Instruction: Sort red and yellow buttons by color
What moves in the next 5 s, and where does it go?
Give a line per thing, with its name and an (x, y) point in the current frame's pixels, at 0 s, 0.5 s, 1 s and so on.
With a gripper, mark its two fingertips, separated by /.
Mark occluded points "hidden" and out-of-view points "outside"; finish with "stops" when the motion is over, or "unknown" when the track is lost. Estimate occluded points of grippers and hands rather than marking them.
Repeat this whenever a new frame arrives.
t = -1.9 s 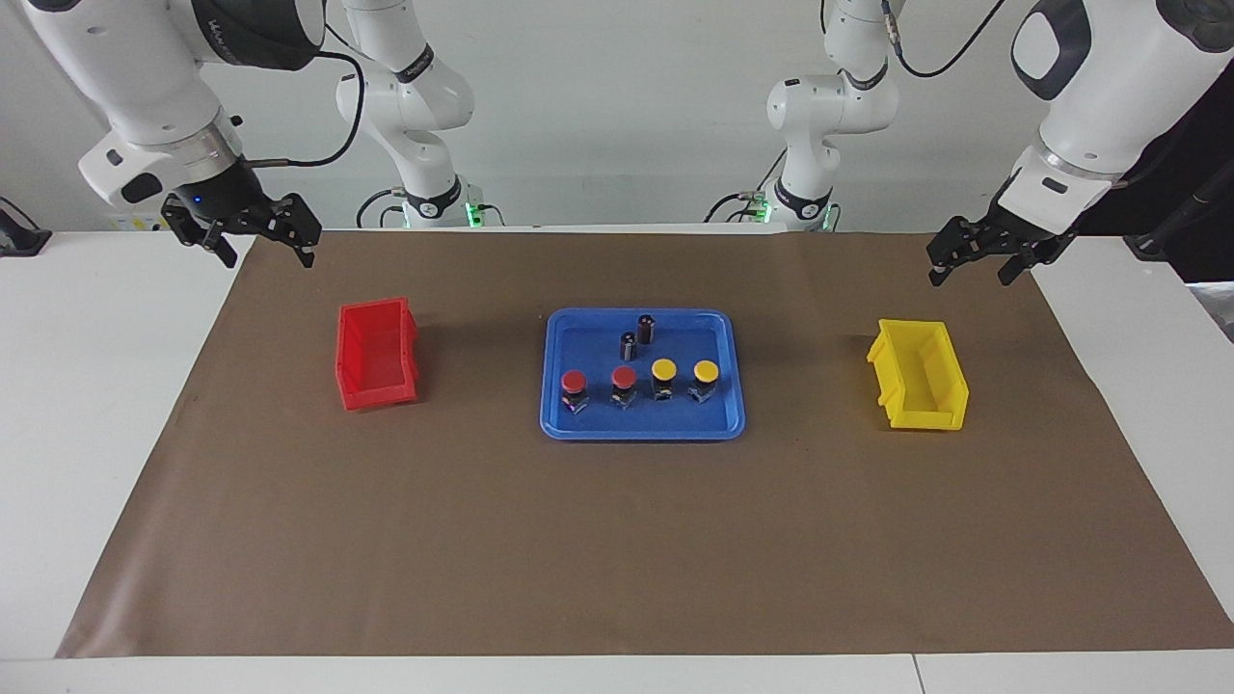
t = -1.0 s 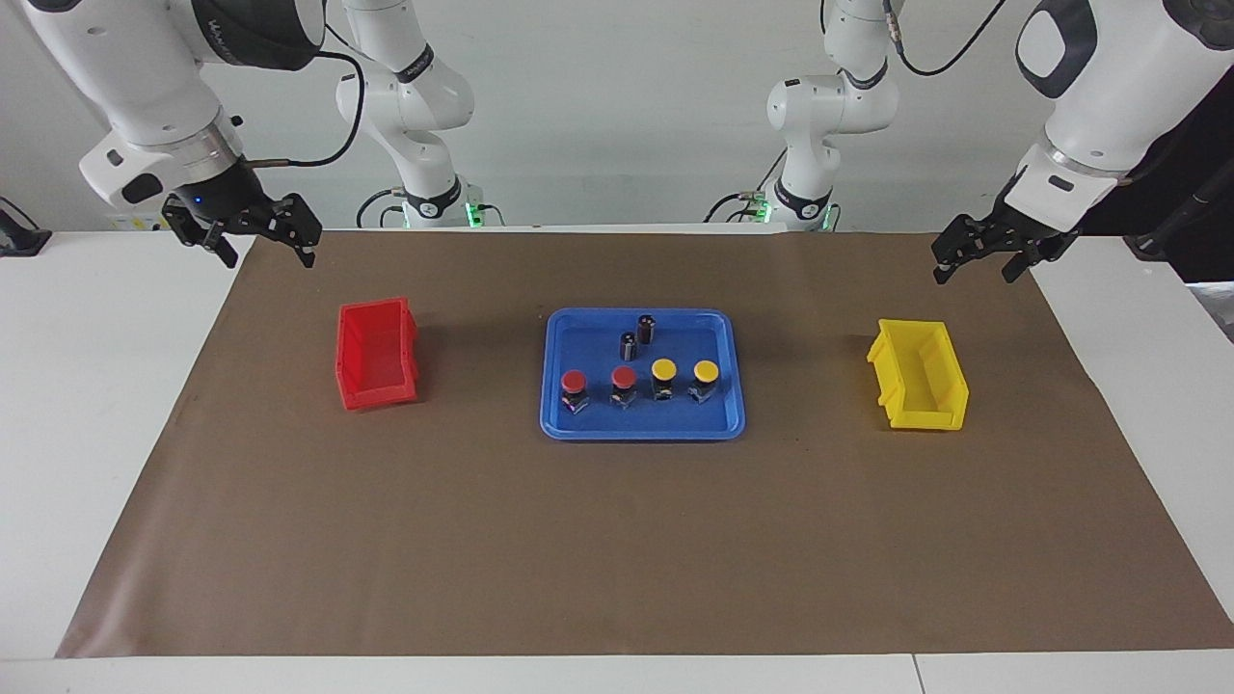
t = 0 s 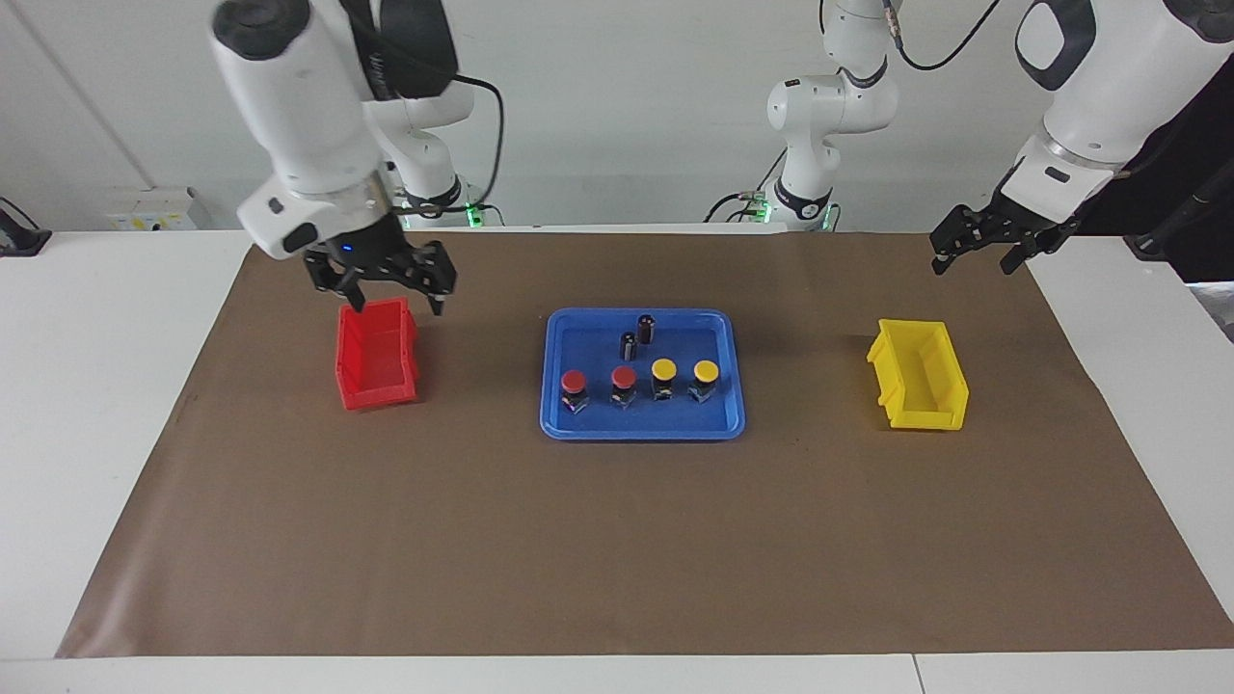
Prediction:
red push button: (573, 389) (573, 389) (573, 389) (573, 389) (573, 389) (563, 389) (445, 356) (362, 332) (365, 334) (376, 336) (380, 335)
robot's left gripper: (942, 269)/(1006, 268) (938, 280)/(1002, 279) (831, 315)/(891, 310) (775, 336)/(831, 330) (727, 351)/(777, 343) (700, 363)/(745, 355) (687, 364)/(729, 357) (688, 367)/(728, 360) (688, 371)/(726, 365) stops
robot's right gripper: (364, 308)/(436, 310) (513, 392)/(575, 395) (537, 396)/(592, 396) (551, 393)/(596, 392) (559, 394)/(586, 394) (560, 395)/(584, 394) (435, 370)/(462, 368) (339, 326)/(365, 322) (349, 337)/(373, 334) (360, 342)/(383, 339) (363, 340)/(387, 337)

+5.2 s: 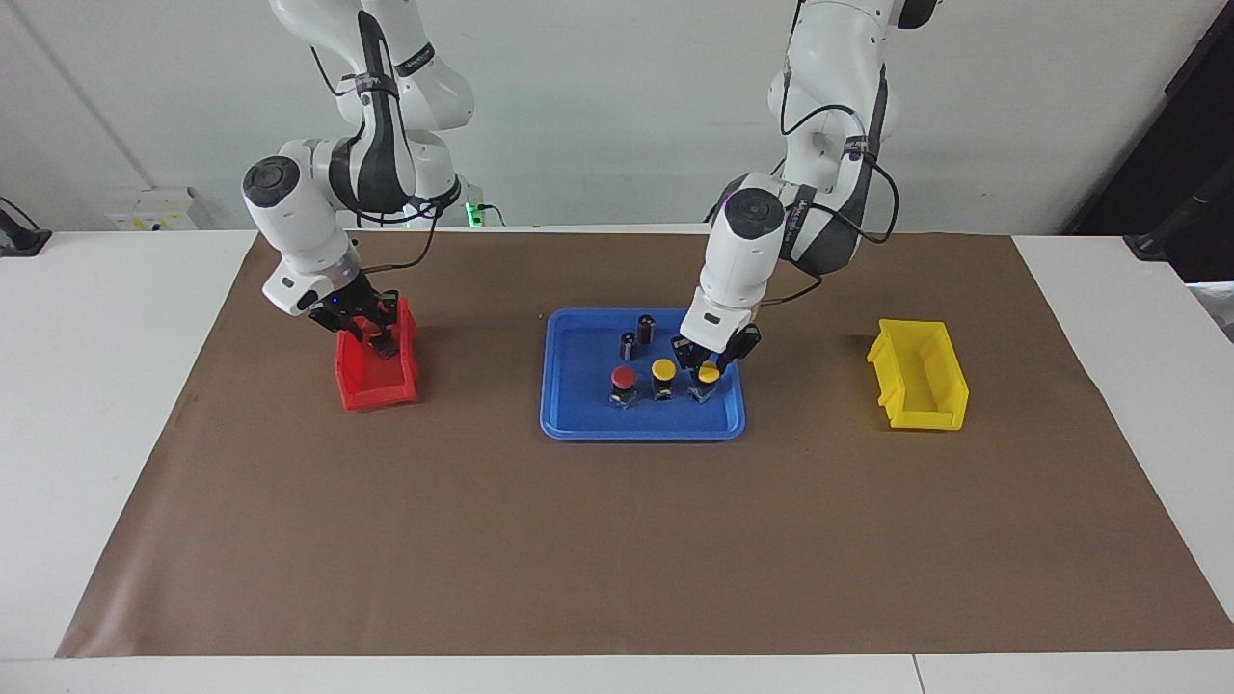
red push button: (623, 386) (623, 386) (623, 386) (623, 386) (623, 386) (623, 386) (623, 386) (623, 386) (581, 383) (442, 353) (369, 351)
yellow push button: (706, 380) (715, 370) (780, 343) (897, 350) (927, 344) (923, 346) (920, 355) stops
robot's left gripper: (694, 376)/(716, 372) (700, 366)/(722, 361) (775, 335)/(798, 328) (908, 342)/(932, 338) (936, 333)/(961, 337) (923, 335)/(946, 342) (919, 347)/(942, 353) stops
robot's right gripper: (362, 339)/(388, 336) (365, 331)/(395, 326) (479, 343)/(521, 339) (615, 394)/(658, 394) (608, 396)/(651, 397) (603, 388)/(644, 389) (604, 385)/(641, 385) (609, 383)/(643, 383) (594, 388)/(618, 387) (405, 335)/(432, 332) (355, 347)/(380, 344)

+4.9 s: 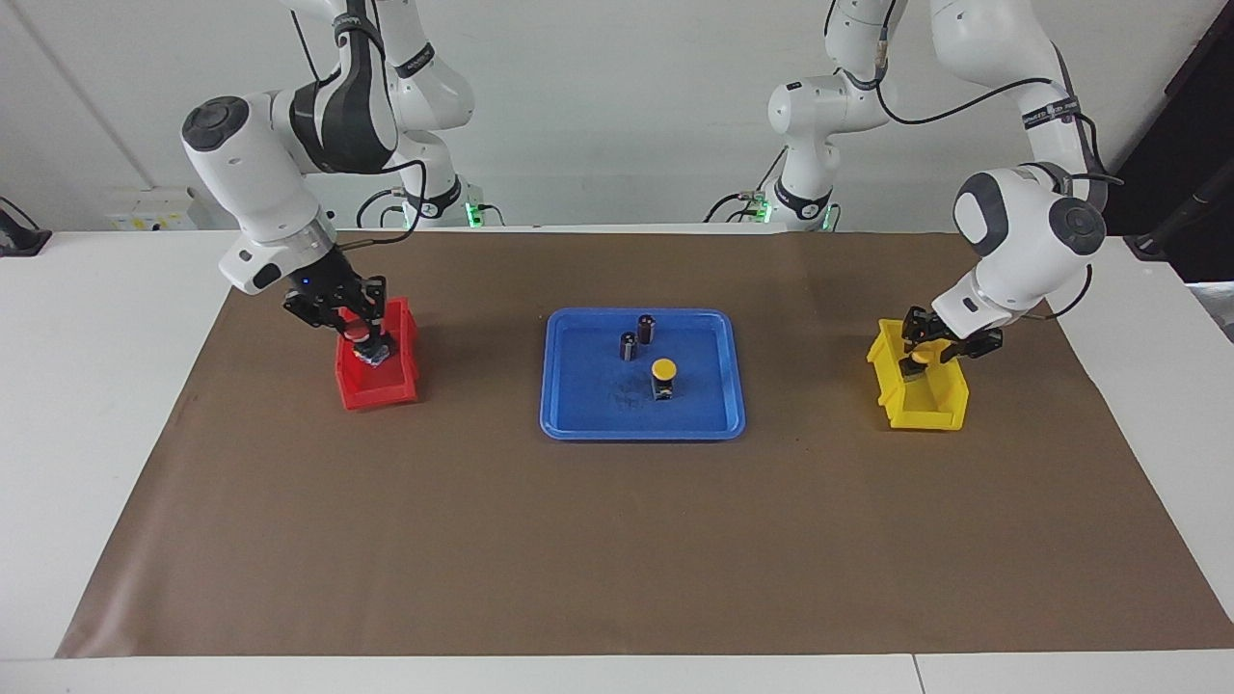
red push button: (366, 343) (374, 367) (371, 371) (372, 369) (374, 367) (376, 361) (376, 360) (382, 358) stops
yellow push button: (663, 378) (663, 378) (663, 378) (663, 378) (663, 378) (663, 378) (670, 380) (776, 347) (890, 337) (937, 361) (933, 382)
robot's left gripper: (910, 350)/(943, 359) (889, 345)/(932, 352) (743, 346)/(796, 342) (643, 357)/(696, 351) (641, 382)/(688, 375) (645, 380)/(682, 373) (658, 380)/(680, 375) (738, 340)/(761, 336) (913, 328)/(937, 327) (938, 354)/(962, 354) (929, 376)/(952, 375)
robot's right gripper: (350, 336)/(376, 333) (360, 363)/(384, 359) (357, 368)/(380, 364) (358, 365)/(381, 361) (358, 360)/(382, 356) (362, 355)/(385, 351) (363, 354)/(385, 350) (351, 353)/(389, 347) (319, 338)/(369, 329) (273, 284)/(339, 274) (232, 260)/(304, 255)

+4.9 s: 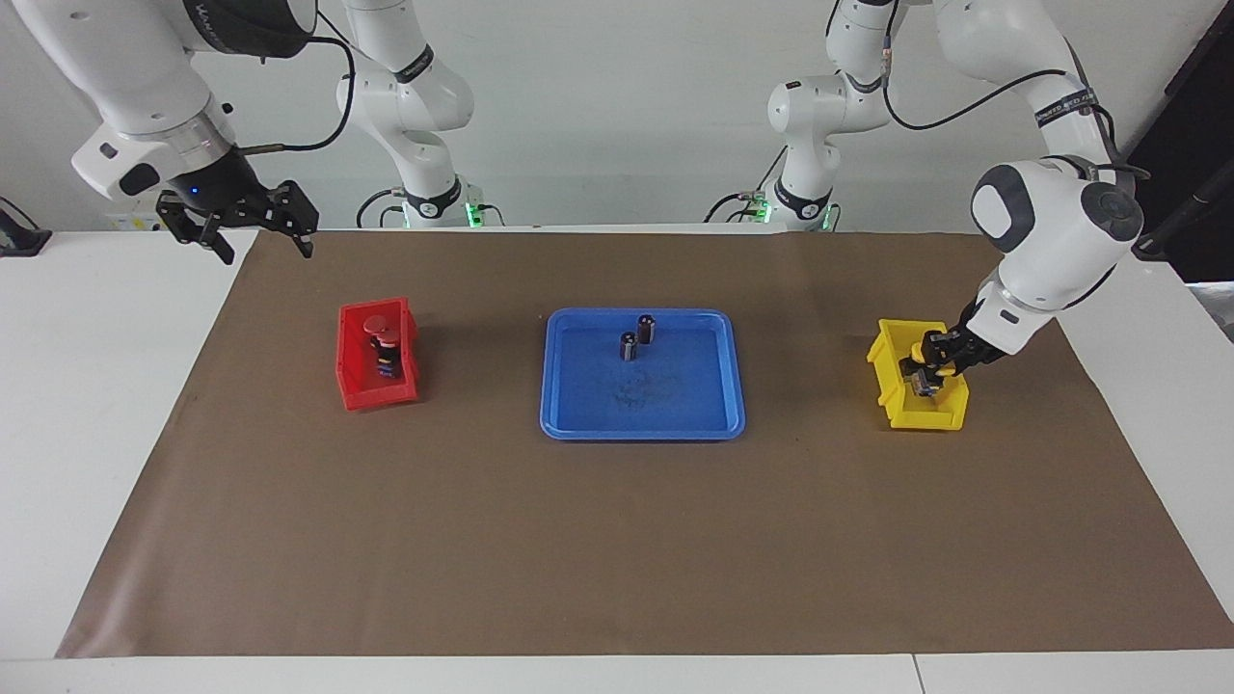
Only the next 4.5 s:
robot's left gripper: (931, 373)/(953, 372) (922, 390)/(944, 389) (924, 397)/(946, 395) (923, 399)/(948, 398) (922, 399)/(952, 398) (935, 377)/(976, 375) (966, 347)/(1023, 346) (978, 303)/(1040, 303) (978, 260)/(1040, 260) (953, 255)/(1018, 258)

